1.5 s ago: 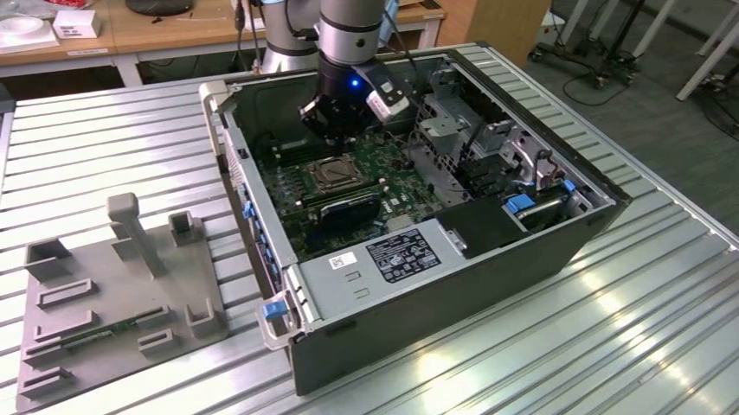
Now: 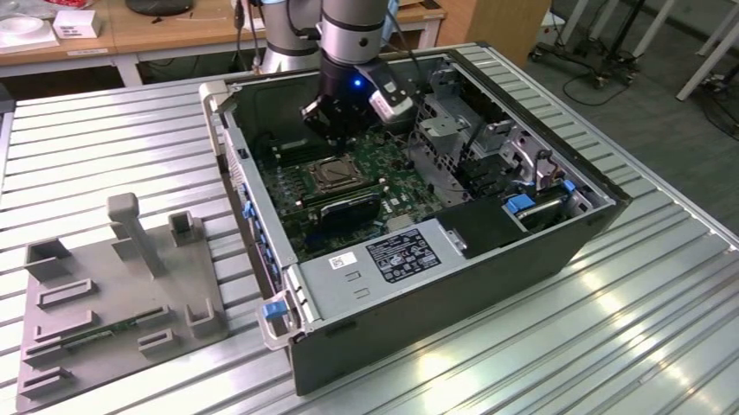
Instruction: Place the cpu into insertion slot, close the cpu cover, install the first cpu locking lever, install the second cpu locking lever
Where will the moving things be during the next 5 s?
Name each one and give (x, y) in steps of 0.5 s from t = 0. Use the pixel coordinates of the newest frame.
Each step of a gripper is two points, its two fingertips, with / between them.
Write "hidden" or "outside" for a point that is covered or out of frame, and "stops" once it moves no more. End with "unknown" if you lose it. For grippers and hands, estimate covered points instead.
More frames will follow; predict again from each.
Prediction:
gripper: (340, 156)/(339, 156) (343, 161)/(343, 161) (344, 163)/(344, 163) (346, 166)/(346, 166) (347, 167)/(347, 167) (347, 167)/(347, 167) (346, 168)/(346, 168) stops

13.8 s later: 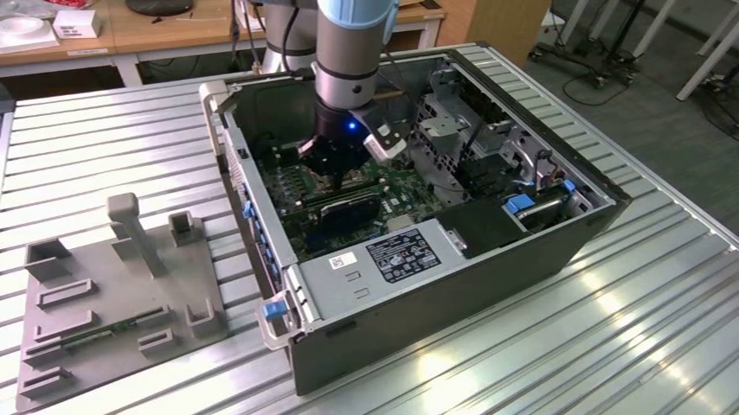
gripper: (336, 188)/(336, 188) (335, 188)/(335, 188) (332, 189)/(332, 189) (330, 190)/(329, 190) (328, 190)/(328, 190) (326, 191)/(325, 191) stops

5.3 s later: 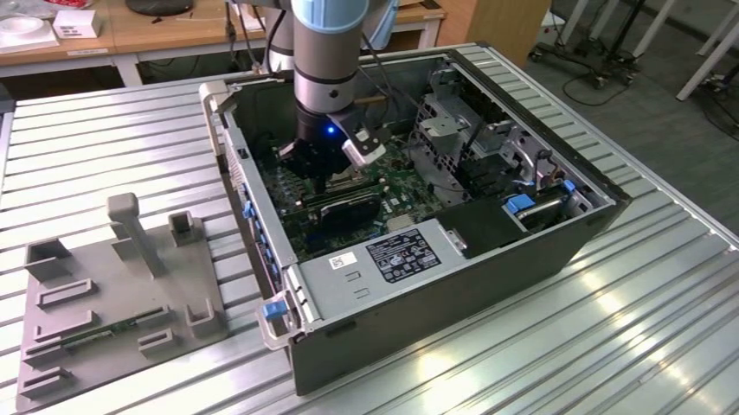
gripper: (320, 191)/(320, 191) (320, 191)/(320, 191) (319, 188)/(319, 188) (318, 186)/(318, 186) (318, 186)/(318, 186) (318, 185)/(318, 185) (318, 179)/(318, 180) (318, 174)/(318, 174) (318, 169)/(318, 170) (320, 167)/(320, 167) (327, 165)/(326, 165)

